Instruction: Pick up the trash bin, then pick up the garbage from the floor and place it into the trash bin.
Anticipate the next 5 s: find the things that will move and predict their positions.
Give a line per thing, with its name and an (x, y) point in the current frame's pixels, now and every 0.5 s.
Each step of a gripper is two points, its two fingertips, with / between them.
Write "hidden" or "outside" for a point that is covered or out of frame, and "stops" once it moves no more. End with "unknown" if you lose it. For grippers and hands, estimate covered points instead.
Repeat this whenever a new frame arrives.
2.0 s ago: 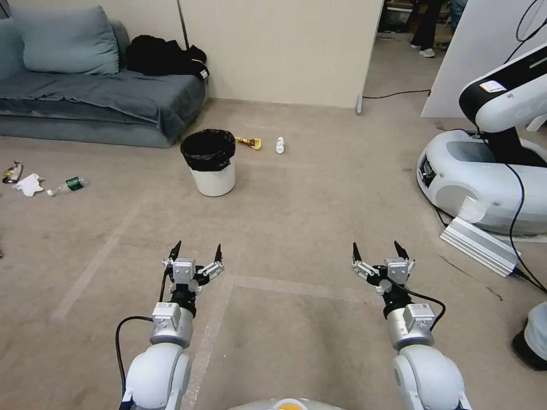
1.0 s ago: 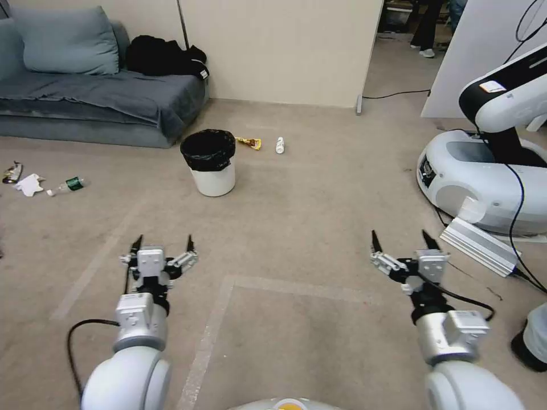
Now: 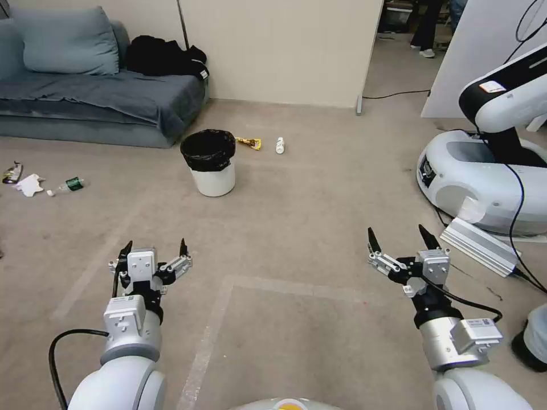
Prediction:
white trash bin with black liner: (209, 162) (201, 182) (193, 202) (178, 241) (167, 268) (165, 273) (165, 273) (165, 273) (159, 275) (157, 274) (163, 271)
small white bottle: (280, 145) (280, 159) (279, 172) (279, 198) (279, 215) stops
yellow snack wrapper: (248, 143) (246, 156) (243, 169) (238, 194) (236, 210) stops
robot's left gripper: (131, 244)/(182, 239) (132, 244)/(182, 240) (129, 243)/(181, 239) (127, 244)/(179, 239) (128, 250)/(179, 245) (102, 241)/(154, 232) (96, 266)/(139, 248) (100, 278)/(137, 259) (98, 297)/(137, 278) (100, 297)/(138, 279) (98, 285)/(137, 267)

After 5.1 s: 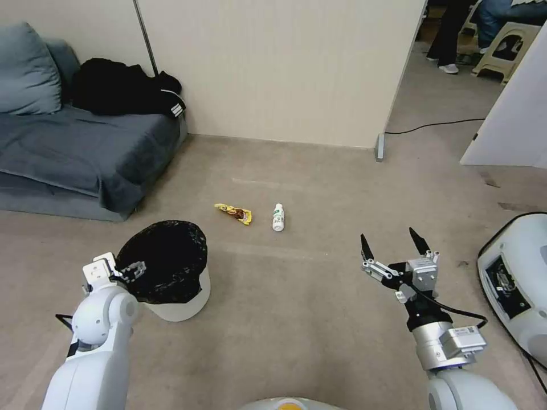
white trash bin with black liner: (164, 270) (164, 271) (170, 272) (173, 272) (173, 268) (170, 251) (173, 254) (178, 258) (183, 263) (183, 265) (179, 262)
small white bottle: (279, 219) (279, 219) (279, 219) (279, 219) (279, 219) (279, 219) (279, 220) (279, 229) (279, 237) (279, 261) (279, 301)
yellow snack wrapper: (235, 214) (235, 214) (235, 214) (235, 214) (235, 214) (235, 214) (235, 215) (234, 223) (232, 232) (229, 255) (223, 295)
robot's left gripper: (96, 279)/(136, 262) (102, 284)/(140, 267) (121, 280)/(140, 271) (129, 282)/(137, 278) (133, 278)/(135, 277) (117, 248)/(119, 247) (113, 253)/(115, 252) (118, 262)/(120, 262) (131, 262)/(133, 261) (126, 261)/(128, 260) (122, 259)/(124, 258)
robot's right gripper: (410, 230)/(363, 237) (409, 231)/(362, 238) (408, 232)/(361, 239) (409, 228)/(361, 236) (423, 222)/(372, 227) (436, 211)/(384, 211) (416, 214)/(366, 217) (405, 219)/(356, 224) stops

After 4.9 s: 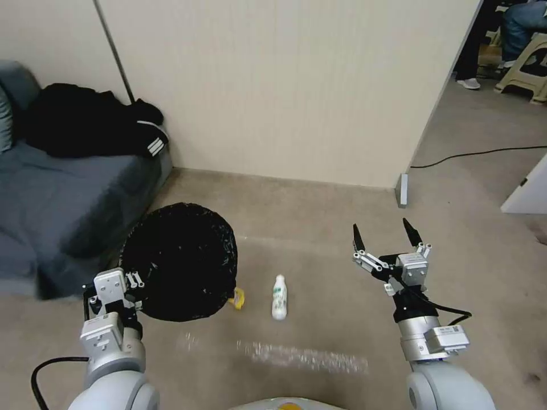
white trash bin with black liner: (179, 262) (180, 263) (184, 263) (185, 264) (188, 263) (189, 262) (190, 261) (192, 260) (193, 261) stops
small white bottle: (279, 298) (279, 314) (287, 315) (311, 317) (320, 319) stops
yellow snack wrapper: (224, 291) (221, 307) (231, 305) (256, 298) (264, 296) stops
robot's left gripper: (122, 259)/(123, 259) (124, 259)/(125, 258) (127, 260)/(129, 259) (130, 258)/(131, 258) (132, 258)/(133, 257) (132, 257)/(134, 257) (134, 252)/(135, 251) (137, 253)/(138, 253) stops
robot's right gripper: (403, 221)/(355, 227) (405, 219)/(356, 225) (403, 218)/(354, 224) (402, 220)/(353, 226) (401, 218)/(353, 225) (397, 213)/(349, 220) (347, 248)/(311, 254) (341, 292)/(310, 301) (347, 304)/(317, 311) (327, 318)/(298, 322) (325, 316)/(304, 319)

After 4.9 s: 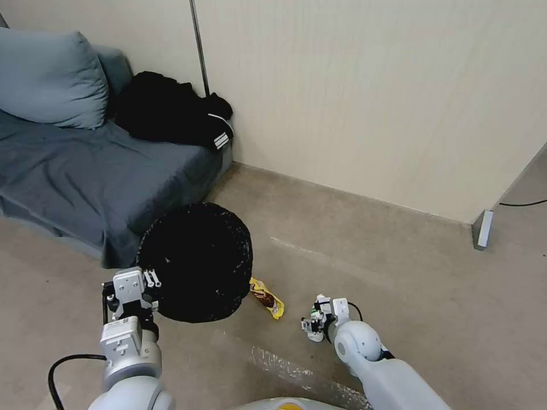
white trash bin with black liner: (195, 263) (195, 264) (197, 264) (206, 269) (218, 275) (226, 278) (229, 276) (229, 276) (225, 276) (217, 273) (217, 270)
small white bottle: (318, 319) (319, 314) (323, 277) (302, 226) (259, 238) (235, 264) (224, 284) (219, 300) (215, 300) (208, 297) (209, 294)
robot's left gripper: (138, 255)/(140, 255) (139, 255)/(140, 255) (142, 258)/(143, 257) (150, 259)/(151, 258) (168, 263)/(170, 263) (177, 267)/(178, 267) (178, 263)/(179, 263) (180, 264)/(181, 263) (180, 265)/(181, 265) (165, 262)/(167, 261) (164, 258)/(166, 258)
robot's right gripper: (326, 318)/(302, 321) (320, 312)/(310, 313) (324, 293)/(320, 294) (312, 190)/(308, 191) (243, 238)/(240, 243) (231, 261)/(228, 264) (235, 257)/(218, 275) (250, 249)/(219, 283) (290, 193)/(250, 231) (367, 229)/(322, 237) (372, 226)/(327, 232)

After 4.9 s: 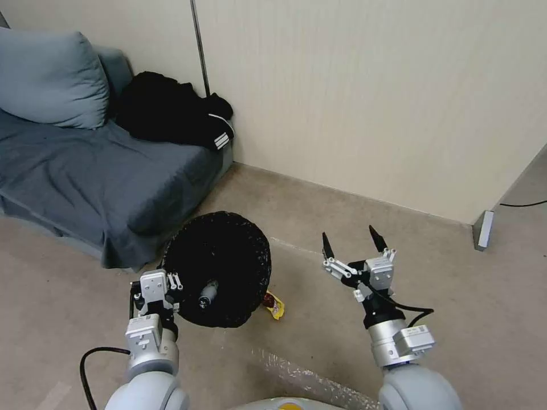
yellow snack wrapper: (264, 296) (281, 296) (310, 302) (339, 307) (350, 309) (350, 309) (350, 309) (351, 309) (352, 310) (353, 310) (349, 291)
robot's right gripper: (370, 227)/(325, 234) (374, 222)/(328, 228) (375, 219)/(330, 226) (377, 217)/(332, 224) (376, 225)/(335, 233) (367, 266)/(335, 275) (359, 287)/(331, 296) (359, 295)/(332, 302) (357, 296)/(337, 301) (351, 302)/(347, 303) (352, 295)/(352, 295)

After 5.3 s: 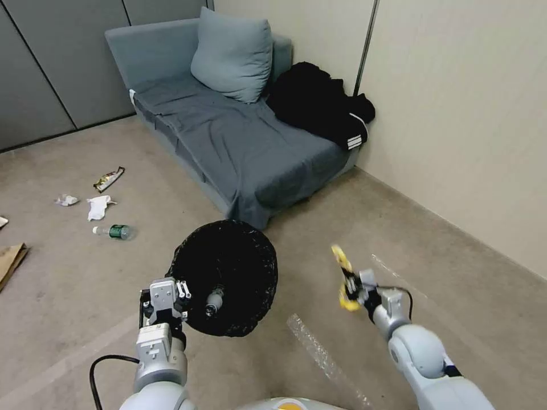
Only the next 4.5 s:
white trash bin with black liner: (224, 278) (235, 285) (243, 288) (240, 282) (234, 279) (228, 279) (222, 278) (217, 276) (214, 273) (212, 270)
small white bottle: (215, 302) (226, 307) (232, 310) (228, 304) (223, 300) (217, 301) (212, 300) (208, 299) (204, 297) (203, 294)
yellow snack wrapper: (347, 278) (273, 260) (240, 267) (241, 271) (231, 275) (225, 277) (221, 275) (217, 274) (213, 272) (213, 272)
robot's left gripper: (173, 267)/(175, 266) (188, 270)/(189, 270) (196, 273)/(197, 273) (191, 267)/(192, 267) (186, 264)/(187, 263) (177, 265)/(178, 265) (174, 266)/(175, 265) (168, 265)/(169, 265) (165, 264)/(167, 264) (162, 261)/(164, 260)
robot's right gripper: (340, 263)/(340, 263) (262, 237)/(262, 237) (232, 266)/(232, 266) (246, 263)/(236, 274) (263, 254)/(237, 281) (335, 199)/(291, 220) (368, 207)/(323, 217) (366, 206)/(322, 216) stops

